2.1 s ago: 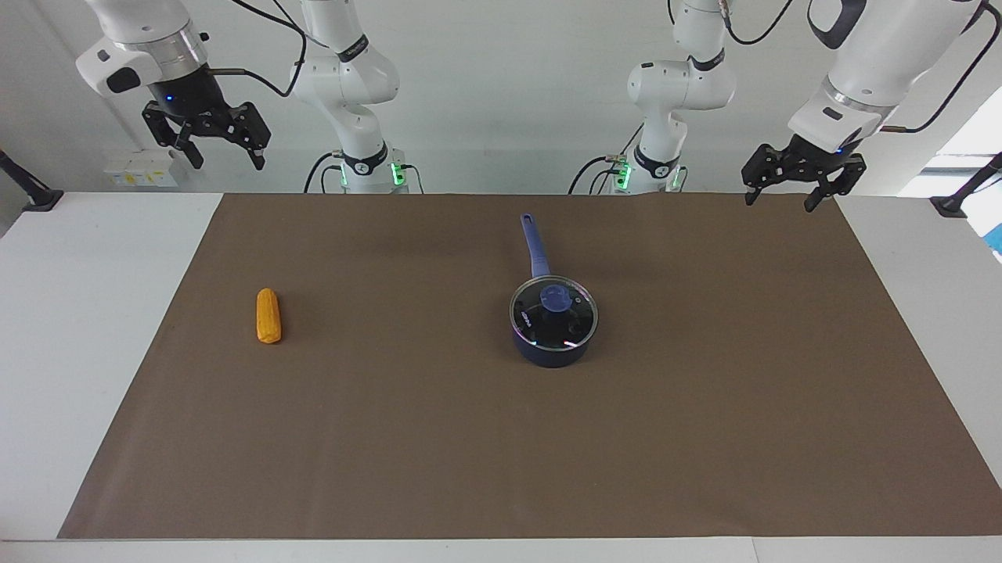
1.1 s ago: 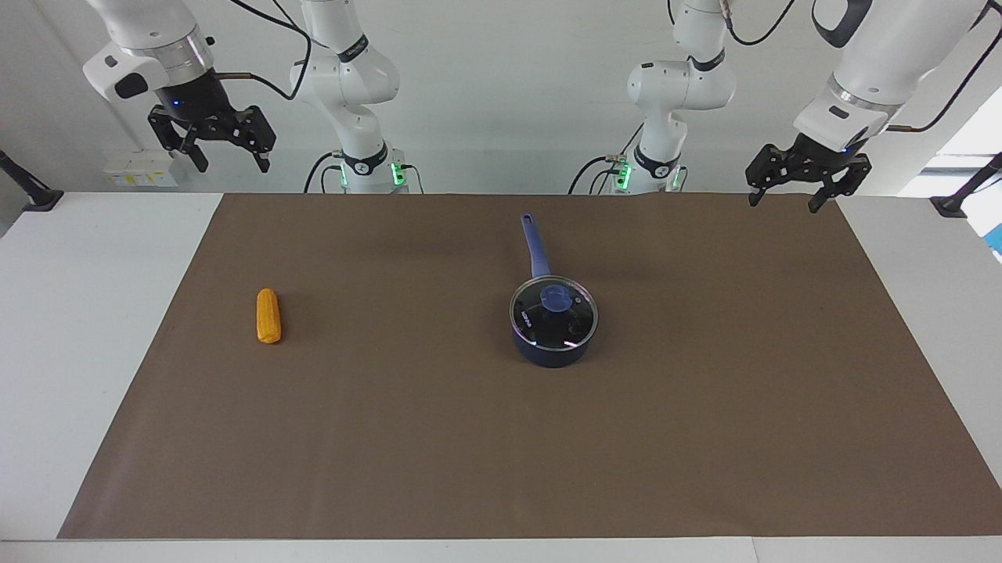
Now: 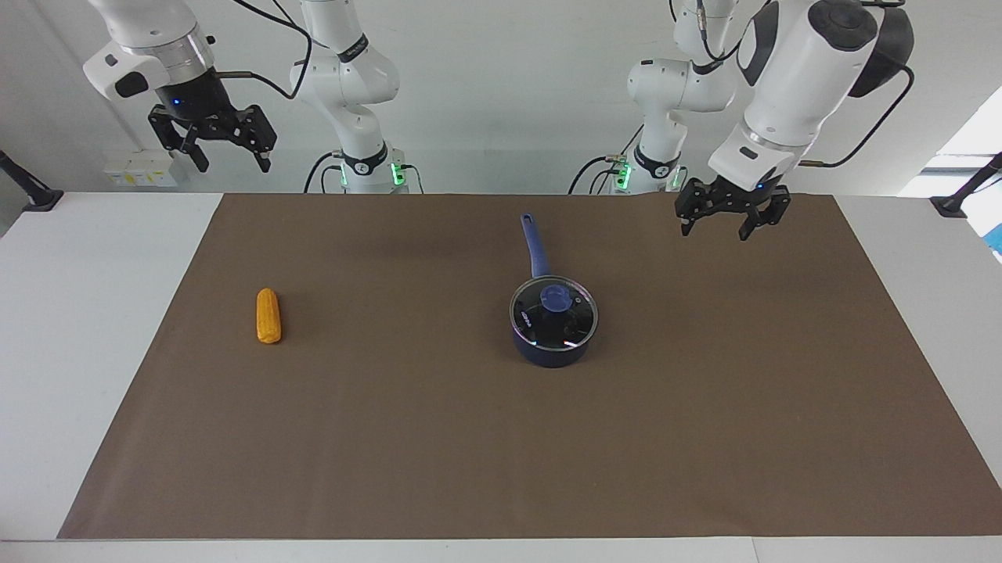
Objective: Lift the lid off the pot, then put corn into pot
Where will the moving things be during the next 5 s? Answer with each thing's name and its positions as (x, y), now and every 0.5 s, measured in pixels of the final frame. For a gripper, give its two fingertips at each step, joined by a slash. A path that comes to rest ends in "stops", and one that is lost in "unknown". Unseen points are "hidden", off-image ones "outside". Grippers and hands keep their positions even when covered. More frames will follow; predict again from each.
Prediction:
glass lid with blue knob: (554, 311) (554, 311) (554, 311) (554, 311) (554, 311) (556, 311) (597, 302) (634, 301) (710, 299) (748, 283) (740, 286)
yellow corn cob: (268, 316) (268, 316) (268, 316) (268, 316) (268, 316) (268, 316) (268, 316) (269, 317) (273, 320) (284, 317) (347, 311)
robot's left gripper: (693, 231)/(746, 235) (616, 255)/(666, 255) (549, 287)/(595, 283) (532, 303)/(576, 298) (537, 305)/(573, 300) (546, 300)/(574, 296) (589, 288)/(619, 284) (664, 293)/(695, 290) (716, 289)/(746, 288) (741, 273)/(770, 274) (729, 282)/(755, 282)
robot's right gripper: (206, 167)/(264, 168) (206, 167)/(264, 168) (206, 167)/(264, 168) (208, 175)/(265, 174) (219, 263)/(271, 254) (232, 324)/(279, 310) (245, 329)/(284, 316) (261, 327)/(278, 322) (260, 330)/(277, 324) (279, 319)/(298, 316) (367, 308)/(386, 307)

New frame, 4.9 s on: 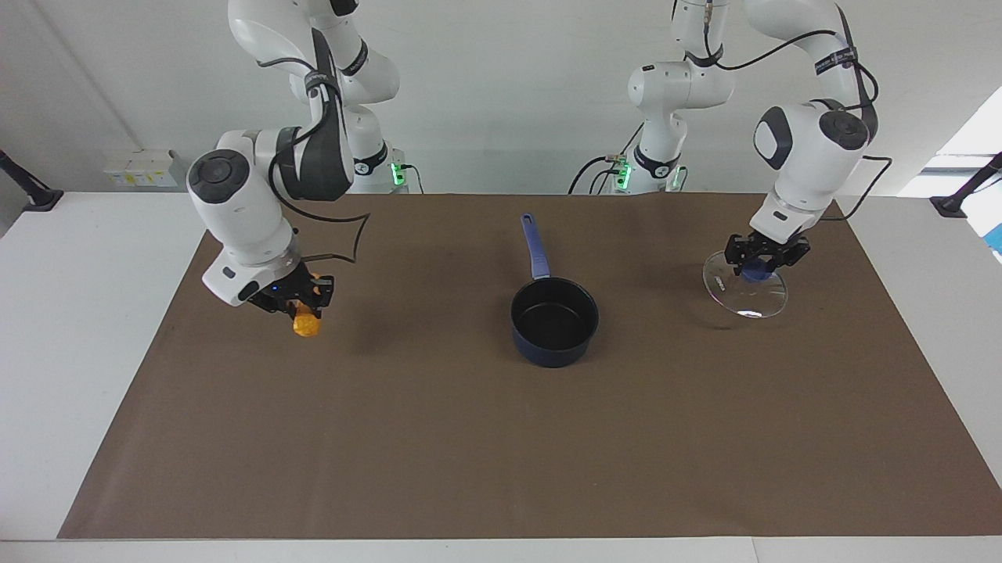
yellow corn cob: (304, 316) (438, 305) (498, 310) (544, 317) (549, 321) (549, 325) stops
robot's left gripper: (731, 281)/(757, 281) (734, 280)/(772, 281) (757, 269)/(804, 270) (741, 251)/(791, 253) (746, 230)/(801, 234) (749, 220)/(805, 225) stops
robot's right gripper: (340, 312)/(360, 311) (438, 300)/(458, 300) (500, 310)/(521, 310) (538, 315)/(557, 315) (540, 324)/(559, 324) (540, 326)/(558, 326) (526, 325)/(570, 324) (452, 317)/(502, 321) (343, 291)/(397, 300) (276, 235)/(330, 244) (224, 176)/(276, 185)

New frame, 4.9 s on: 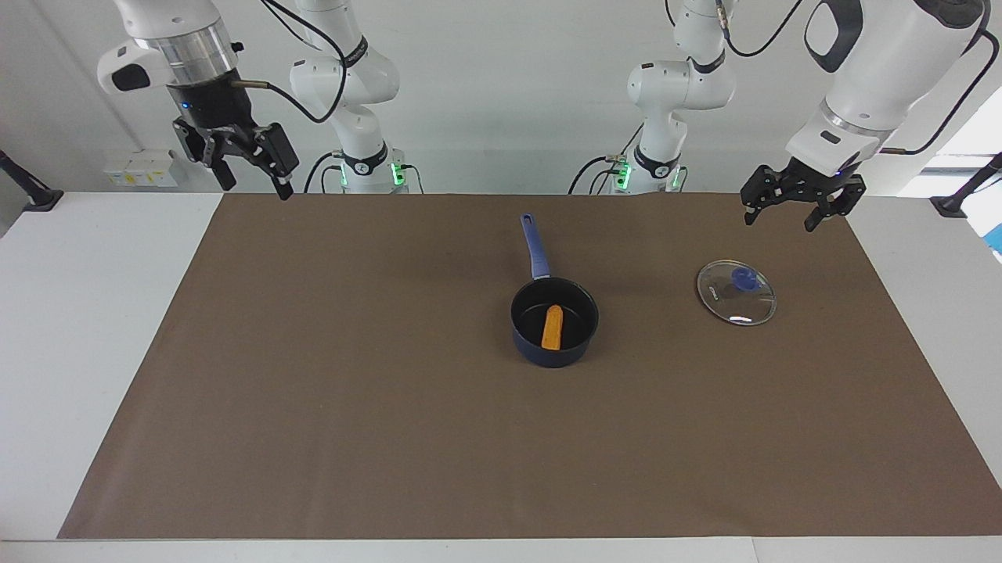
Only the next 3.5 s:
robot's right gripper: (236, 192)/(289, 201) (194, 145)/(248, 152) (196, 158)/(250, 165) stops

